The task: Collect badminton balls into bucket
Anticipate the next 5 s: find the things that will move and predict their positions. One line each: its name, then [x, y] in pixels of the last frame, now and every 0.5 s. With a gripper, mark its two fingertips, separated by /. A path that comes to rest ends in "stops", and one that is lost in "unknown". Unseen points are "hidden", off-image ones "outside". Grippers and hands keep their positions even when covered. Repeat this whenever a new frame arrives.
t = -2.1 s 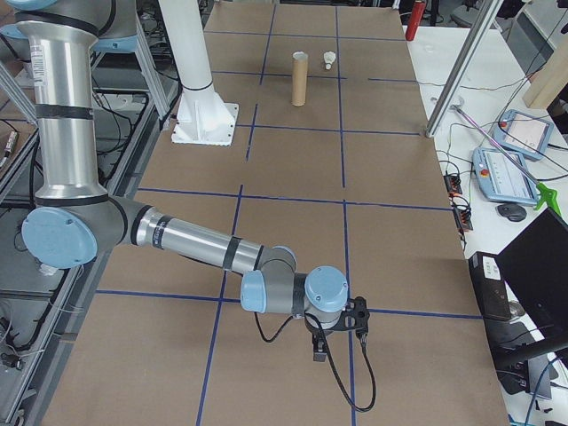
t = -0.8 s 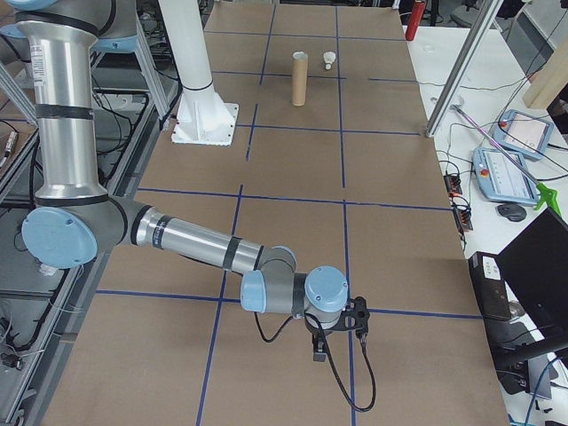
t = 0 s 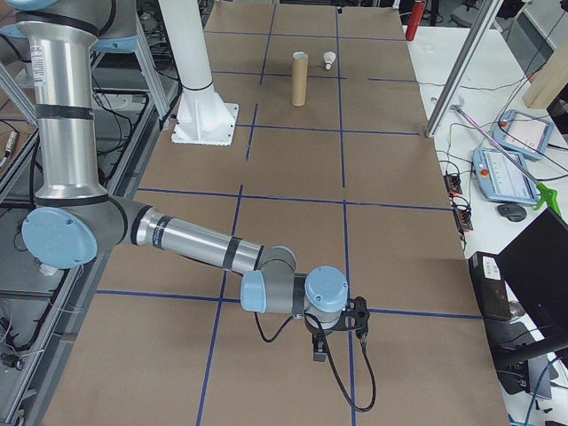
white shuttlecock: [329, 59] [329, 59] [329, 59] [329, 59] [329, 59] [330, 57] [330, 55] [330, 53] [329, 43] [328, 34] [320, 28]
right gripper: [340, 13]/[340, 11] [338, 26]/[338, 23] [335, 39]/[335, 36] [335, 48]/[335, 45] [335, 55]/[335, 52] [334, 53]/[334, 51] [333, 52]/[333, 50] [333, 50]/[333, 49] [332, 41]/[332, 39] [331, 31]/[331, 29] [324, 26]/[324, 24]

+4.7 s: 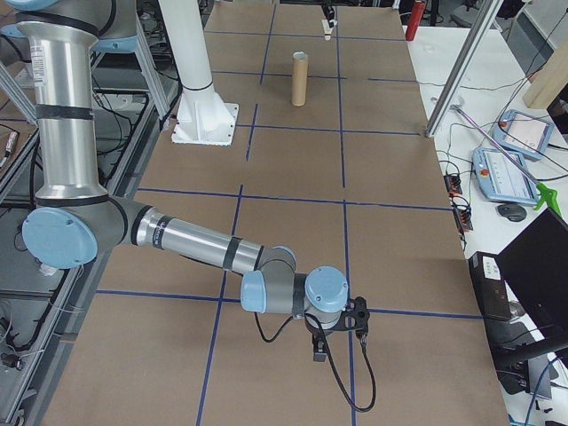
white shuttlecock: [328, 29] [312, 26] [305, 32] [302, 42] [302, 49] [301, 57] stops
right gripper: [331, 27]/[331, 25] [316, 25]/[318, 24] [309, 32]/[311, 30] [308, 43]/[310, 41] [309, 48]/[312, 46] [311, 54]/[314, 50] outside outside outside outside outside

